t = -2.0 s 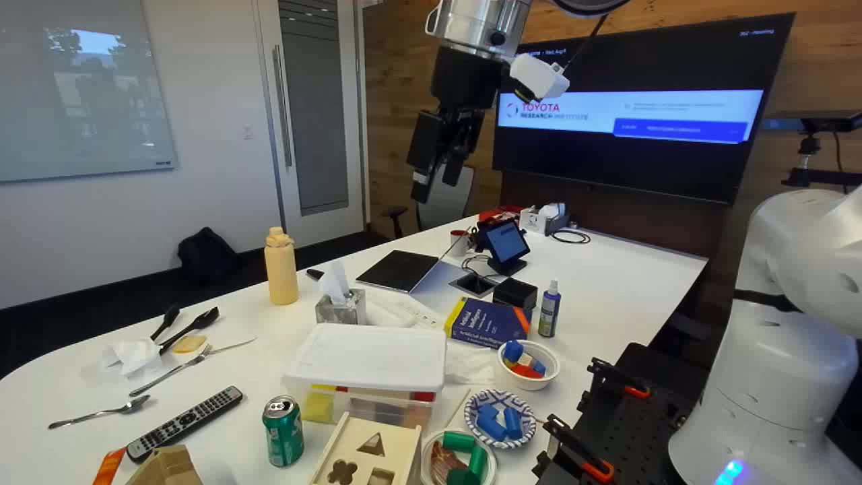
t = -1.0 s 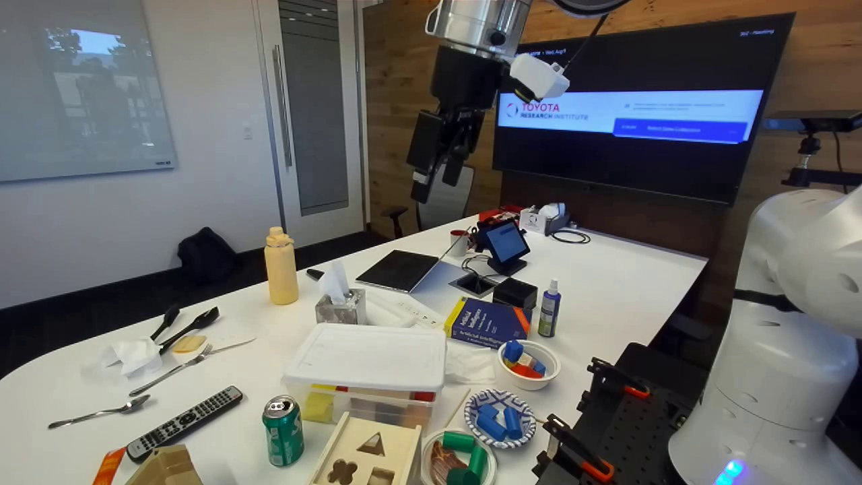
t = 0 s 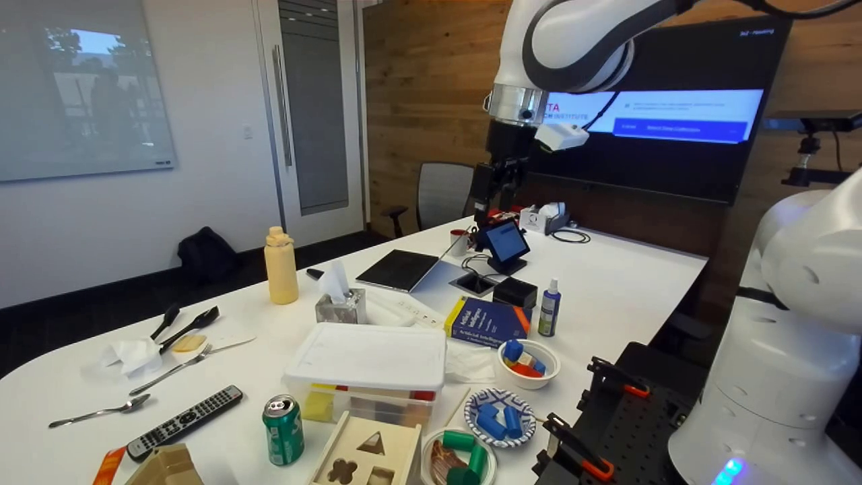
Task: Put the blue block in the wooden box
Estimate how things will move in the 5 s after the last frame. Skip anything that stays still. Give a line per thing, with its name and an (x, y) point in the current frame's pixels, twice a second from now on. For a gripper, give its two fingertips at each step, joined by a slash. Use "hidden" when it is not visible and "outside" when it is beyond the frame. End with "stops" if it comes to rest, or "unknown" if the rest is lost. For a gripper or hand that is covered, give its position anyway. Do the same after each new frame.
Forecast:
blue block: (513, 352) (513, 352) (513, 352) (513, 352) (513, 352) (513, 352) (513, 351) (514, 351) (514, 350) (512, 347) (498, 343)
gripper: (502, 212)/(480, 222) (522, 252)/(502, 261) (539, 280)/(519, 289) (550, 306)/(531, 315) (550, 313)/(530, 322) (547, 331)/(525, 342) (537, 338)/(516, 349) (526, 345)/(513, 353) (522, 347)/(514, 352) (520, 343)/(513, 351) (508, 332)/(503, 343)

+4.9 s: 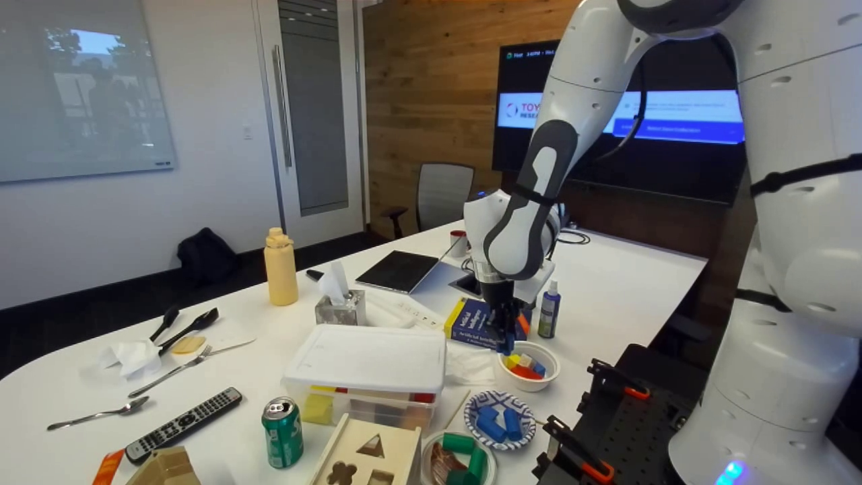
blue block: (505, 344) (479, 342) (437, 381) (395, 423) (358, 459) (355, 455) (352, 451) (352, 454) (352, 459) (352, 464) (347, 465)
gripper: (511, 336)/(505, 347) (486, 330)/(482, 342) (454, 364)/(451, 379) (414, 402)/(411, 420) (364, 447)/(355, 469) (357, 433)/(345, 453) (361, 434)/(349, 454) (361, 446)/(349, 468) (362, 452)/(350, 474) stops

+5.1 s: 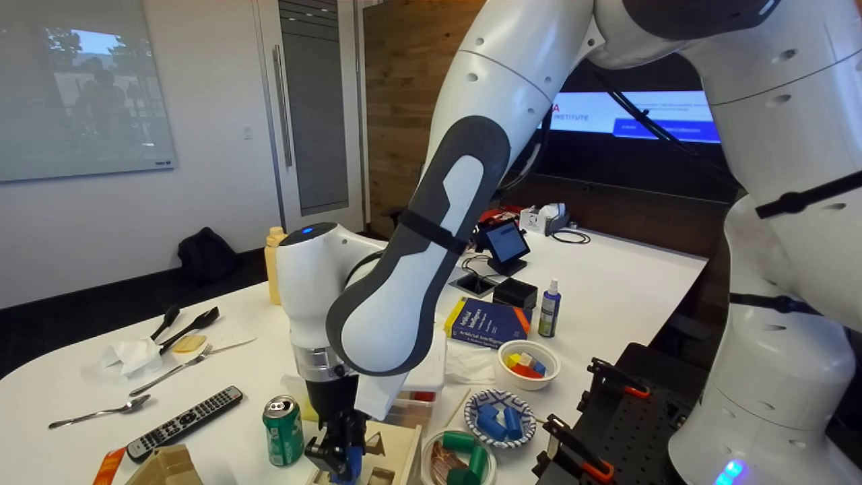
gripper: (357, 453)/(345, 475) (354, 454)/(342, 476) (349, 454)/(337, 477) (349, 452)/(337, 475) (350, 449)/(338, 471) (352, 449)/(339, 471) (353, 450)/(341, 472) (362, 457)/(350, 479) (368, 458)/(355, 484) (378, 442)/outside (377, 441)/outside

